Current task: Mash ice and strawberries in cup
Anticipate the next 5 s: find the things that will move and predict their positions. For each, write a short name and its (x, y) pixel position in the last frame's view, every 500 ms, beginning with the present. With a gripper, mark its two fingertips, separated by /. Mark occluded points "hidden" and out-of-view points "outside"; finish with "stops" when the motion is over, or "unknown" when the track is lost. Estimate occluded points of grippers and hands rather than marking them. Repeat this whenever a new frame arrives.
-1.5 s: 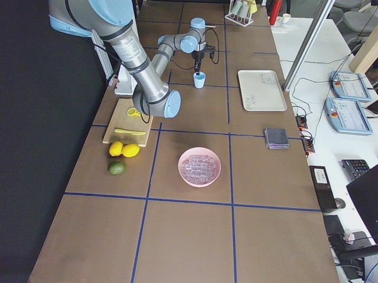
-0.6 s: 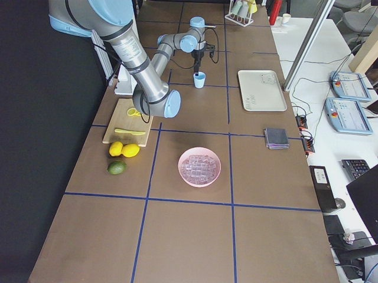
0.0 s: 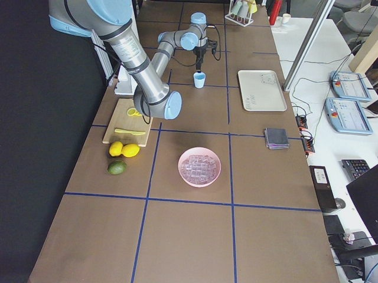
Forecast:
robot's left gripper: outside (208, 2)/(207, 7) (203, 20)/(203, 26) (202, 33)/(202, 38) (201, 37)/(201, 42) (200, 36)/(200, 42) (200, 36)/(200, 41) (200, 37)/(200, 42) (200, 39)/(200, 42) (199, 38)/(199, 40) (201, 40)/(202, 42)
robot's right gripper: (201, 63)/(199, 73) (212, 70)/(211, 80) (225, 85)/(227, 96) (230, 101)/(233, 114) (229, 107)/(233, 121) (230, 106)/(233, 120) (230, 106)/(234, 120) (230, 105)/(234, 119) (230, 105)/(233, 119) (229, 105)/(233, 119) (228, 110)/(232, 124)

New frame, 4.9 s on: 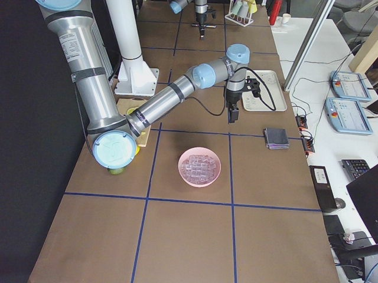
red strawberry: (202, 38) (202, 52) (202, 65) (201, 73) (200, 74) hidden hidden hidden hidden hidden hidden
robot's left gripper: (200, 38)/(201, 40) (201, 50)/(202, 52) (201, 68)/(202, 70) (201, 73)/(202, 74) (200, 73)/(201, 75) (198, 74)/(199, 76) (197, 71)/(200, 76) (201, 66)/(205, 72) (209, 52)/(212, 57) (213, 32)/(214, 39) (214, 15)/(213, 22)
robot's right gripper: (228, 108)/(232, 122) (226, 121)/(231, 136) (219, 136)/(224, 153) (217, 140)/(221, 159) (216, 141)/(221, 159) (216, 141)/(221, 159) (216, 141)/(221, 159) (215, 145)/(220, 164) (214, 157)/(219, 177) (212, 174)/(216, 195) (211, 177)/(215, 198)

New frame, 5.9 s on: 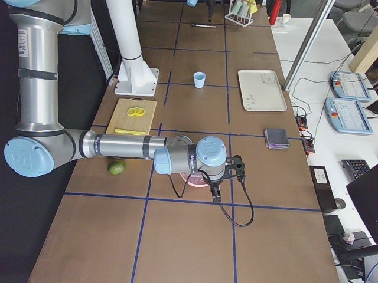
metal muddler with black tip: (203, 25) (203, 25) (203, 25) (203, 25) (203, 25) (203, 25) (207, 22) (210, 18) (213, 18) (214, 22) (216, 26)
robot's left gripper: (210, 15)/(208, 21) (209, 18)/(209, 24) (207, 21)/(206, 27) (206, 22)/(206, 27) (207, 22)/(206, 28) (207, 24)/(206, 28) (208, 25)/(208, 27) (213, 19)/(212, 21) (221, 18)/(220, 20) (226, 23)/(225, 25) (223, 23)/(221, 24)
robot's right gripper: (212, 175)/(216, 197) (212, 175)/(216, 197) (212, 176)/(216, 197) (213, 176)/(216, 197) (213, 175)/(217, 197) (213, 175)/(217, 196) (213, 175)/(217, 196) (213, 174)/(217, 195) (215, 170)/(219, 191) stops

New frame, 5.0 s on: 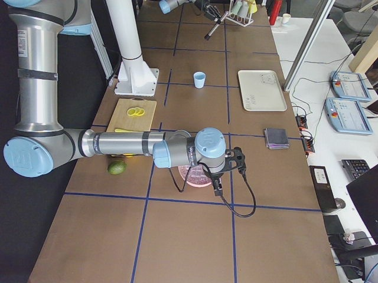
metal muddler with black tip: (216, 26) (210, 38) (205, 44) (202, 47) (203, 50) (203, 54) (205, 58) (205, 61) (204, 65) (204, 64) (204, 60)
robot's left gripper: (222, 23)/(221, 24) (214, 35)/(212, 36) (208, 41)/(206, 42) (206, 43)/(204, 45) (207, 45)/(204, 47) (208, 51)/(205, 53) (208, 55)/(206, 56) (209, 58)/(206, 60) (209, 61)/(206, 63) stops

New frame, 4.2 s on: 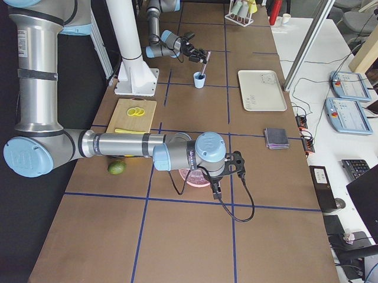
metal muddler with black tip: (204, 66) (204, 63) (204, 59) (207, 50) (214, 36) (215, 29) (215, 25) (215, 21) (210, 22) (205, 23) (203, 23)
robot's left gripper: (208, 61)/(206, 63) (208, 62)/(206, 64) (208, 59)/(206, 60) (209, 44)/(206, 46) (218, 30)/(215, 30) (229, 30)/(228, 30) (227, 30)/(227, 31) (219, 21)/(220, 22) (211, 22)/(210, 24) (207, 23)/(207, 25) (206, 23)/(206, 25)

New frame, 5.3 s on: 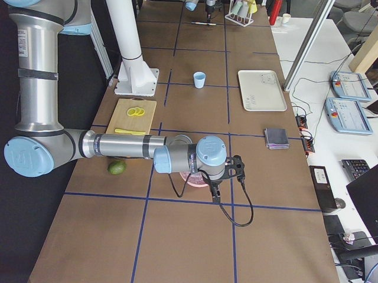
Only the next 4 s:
robot's left gripper: (206, 23)/(206, 25) (207, 21)/(207, 26) (208, 18)/(208, 25) (210, 8)/(208, 14) outside/(207, 1) outside stops

